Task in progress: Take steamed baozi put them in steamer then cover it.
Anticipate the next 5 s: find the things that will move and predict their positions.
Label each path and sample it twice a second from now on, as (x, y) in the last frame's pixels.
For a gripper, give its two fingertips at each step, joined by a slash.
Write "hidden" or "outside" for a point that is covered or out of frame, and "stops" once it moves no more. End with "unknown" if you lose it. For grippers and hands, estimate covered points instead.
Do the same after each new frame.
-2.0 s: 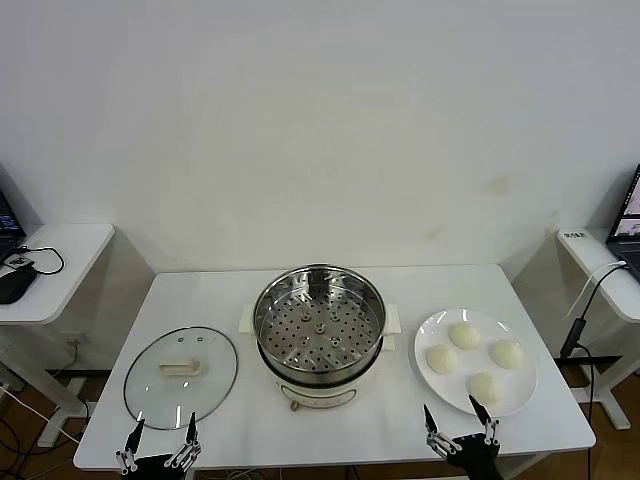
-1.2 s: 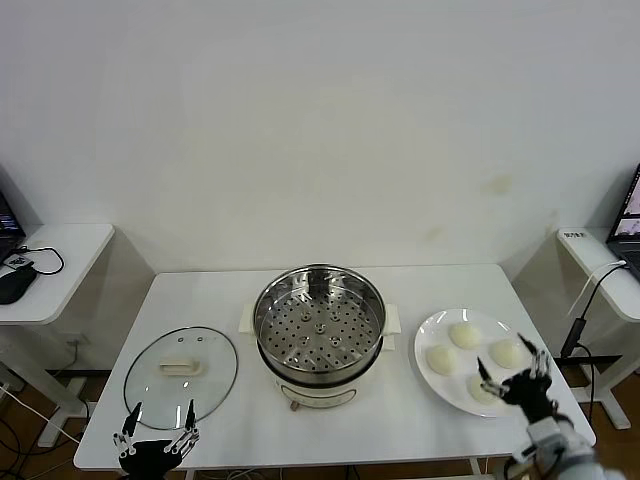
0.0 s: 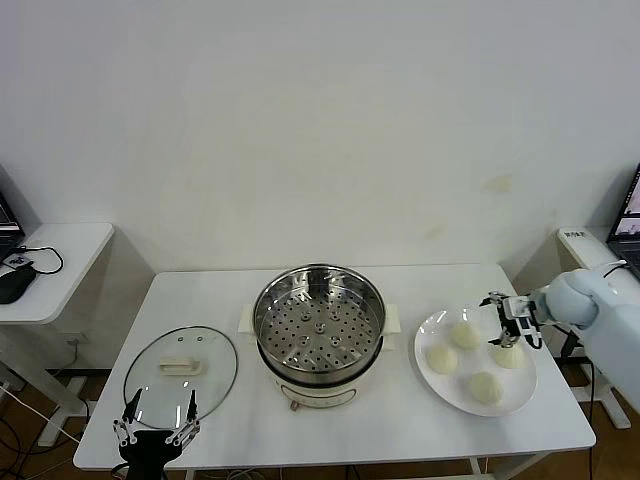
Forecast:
white steamed baozi: (464, 335) (463, 334) (462, 332) (465, 325) (454, 287) (388, 237) (326, 263) (310, 292) (314, 296) stops
robot's left gripper: (144, 392)/(196, 393) (140, 396)/(192, 397) (138, 396)/(190, 397) (139, 396)/(191, 397) (143, 392)/(195, 394) (139, 387)/(191, 388) (125, 382)/(179, 383) (121, 379)/(175, 379) (121, 380)/(175, 379) (124, 374)/(178, 375) (128, 368)/(181, 370)
robot's right gripper: (481, 309)/(487, 343) (462, 317)/(470, 349) (459, 319)/(467, 347) (462, 321)/(468, 342) (451, 277)/(457, 299) (378, 220)/(387, 244) (309, 259)/(326, 278) (302, 288)/(323, 301) (300, 287)/(331, 301) (328, 252)/(355, 281) (421, 269)/(437, 306)

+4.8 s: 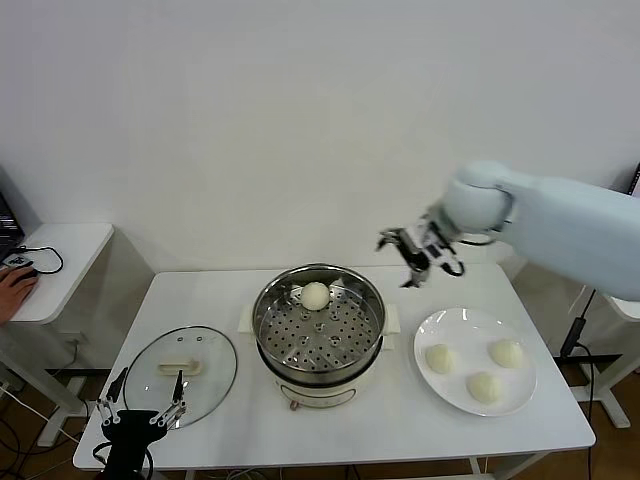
white steamed baozi: (441, 359) (441, 359) (441, 359) (440, 358) (439, 357) (441, 324) (407, 287) (330, 283) (291, 312) (284, 324) (283, 326)
robot's left gripper: (129, 370)/(183, 372) (122, 370)/(176, 372) (116, 372)/(171, 374) (114, 373)/(168, 375) (114, 374)/(168, 376) (115, 372)/(170, 374) (119, 367)/(173, 369) (110, 363)/(165, 365) stops
robot's right gripper: (386, 253)/(406, 289) (447, 303)/(460, 341) (458, 338)/(469, 374) (443, 339)/(451, 374) (437, 345)/(443, 373) (448, 328)/(453, 353) (410, 261)/(413, 289) (317, 268)/(319, 297) (291, 301)/(293, 330) (285, 309)/(287, 339) (299, 281)/(303, 319)

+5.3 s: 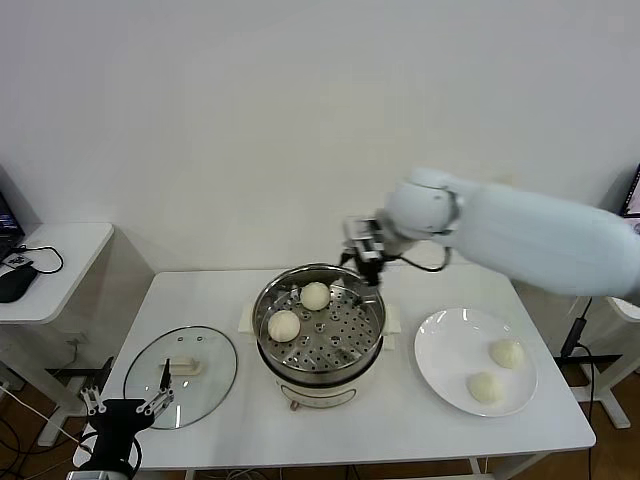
white steamed baozi: (485, 387) (485, 387) (485, 387) (485, 386) (486, 386) (487, 376) (461, 307) (391, 277) (335, 309) (322, 342) (323, 353)
robot's left gripper: (115, 359)/(170, 361) (118, 361)/(173, 363) (116, 365)/(171, 367) (112, 367)/(167, 369) (114, 368)/(168, 369) (114, 367)/(169, 368) (116, 364)/(171, 366) (111, 363)/(166, 365) (105, 364)/(161, 364) stops
robot's right gripper: (346, 267)/(355, 305) (447, 301)/(461, 340) (494, 354)/(509, 393) (487, 369)/(501, 407) (483, 373)/(493, 404) (486, 368)/(494, 392) (468, 296)/(473, 321) (386, 249)/(394, 275) (324, 299)/(340, 323) (313, 335)/(337, 353) (312, 326)/(347, 349)

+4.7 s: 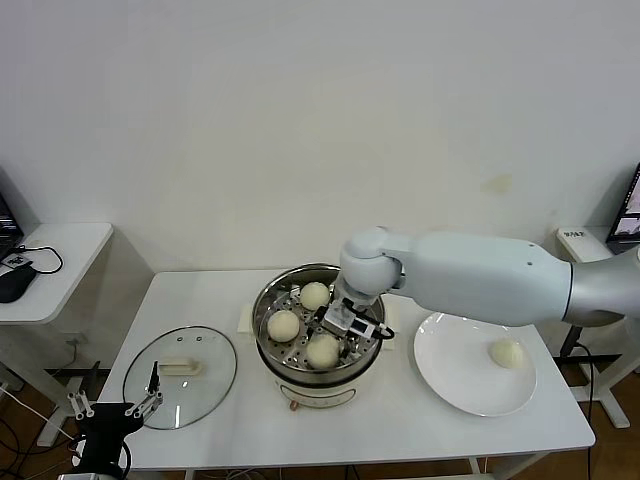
white steamed baozi: (507, 353) (507, 353) (507, 353) (507, 353) (507, 353) (507, 353) (509, 350) (500, 323) (443, 279) (376, 278) (355, 307)
robot's left gripper: (102, 363)/(158, 363) (101, 361)/(157, 362) (107, 355)/(162, 357) (113, 358)/(168, 361) (111, 361)/(166, 365) (111, 362)/(165, 365) (111, 365)/(166, 367) (113, 361)/(168, 365) (115, 357)/(169, 361) (113, 355)/(168, 358) (110, 354)/(165, 357)
robot's right gripper: (311, 340)/(339, 358) (321, 300)/(353, 327) (409, 262)/(427, 300) (486, 307)/(496, 345) (517, 333)/(524, 369) (511, 337)/(516, 371) (510, 340)/(513, 367) (510, 321)/(513, 345) (449, 254)/(451, 280) (364, 269)/(366, 297) (351, 300)/(352, 327)

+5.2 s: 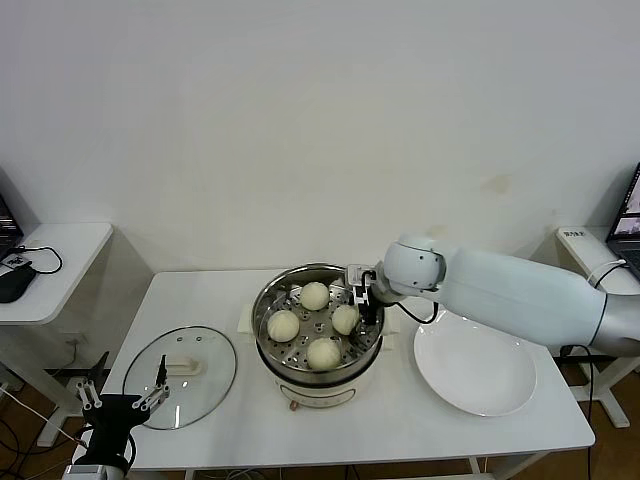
robot's left gripper: (110, 354)/(166, 357) (112, 354)/(167, 357) (117, 354)/(171, 356) (131, 353)/(183, 356) (124, 358)/(169, 374) (139, 365)/(159, 391) (157, 354)/(166, 379) (169, 341)/(175, 367) (175, 330)/(181, 354) (177, 337)/(180, 347) (177, 341)/(178, 343)
robot's right gripper: (352, 306)/(352, 333) (350, 289)/(349, 325) (353, 244)/(342, 282) (391, 203)/(357, 230) (521, 268)/(476, 272) (563, 328)/(515, 324) (568, 350)/(519, 344) (571, 359)/(521, 353) (571, 363)/(520, 357) stops

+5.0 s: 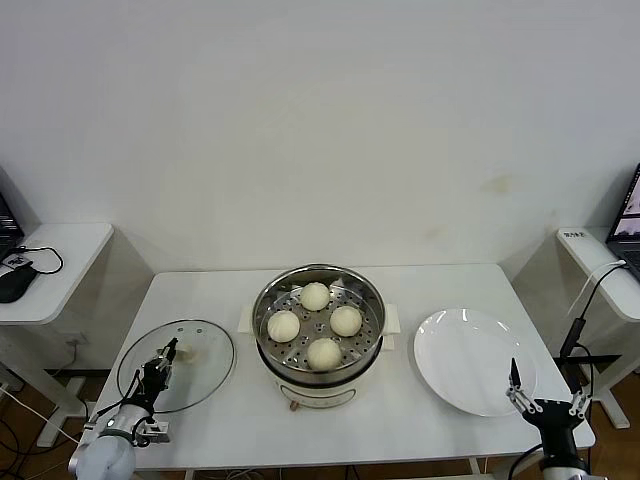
glass lid with cream handle: (176, 366) (163, 357) (139, 336) (183, 310) (246, 312) (279, 311) (296, 314) (314, 316) (319, 317) stops
robot's left gripper: (177, 341)/(178, 343) (161, 332)/(162, 334) (138, 308)/(139, 310) (175, 278)/(176, 280) (240, 279)/(241, 281) (276, 277)/(276, 280) (302, 279)/(302, 281) (317, 283)/(317, 286) (322, 285)/(322, 288) (322, 286)/(322, 289) (321, 279)/(323, 293)
robot's right gripper: (569, 363)/(518, 358) (565, 360)/(514, 356) (557, 356)/(507, 353) (542, 356)/(493, 353) (518, 354)/(471, 353) (502, 354)/(456, 355) (490, 355)/(446, 357) (488, 357)/(444, 359) stops

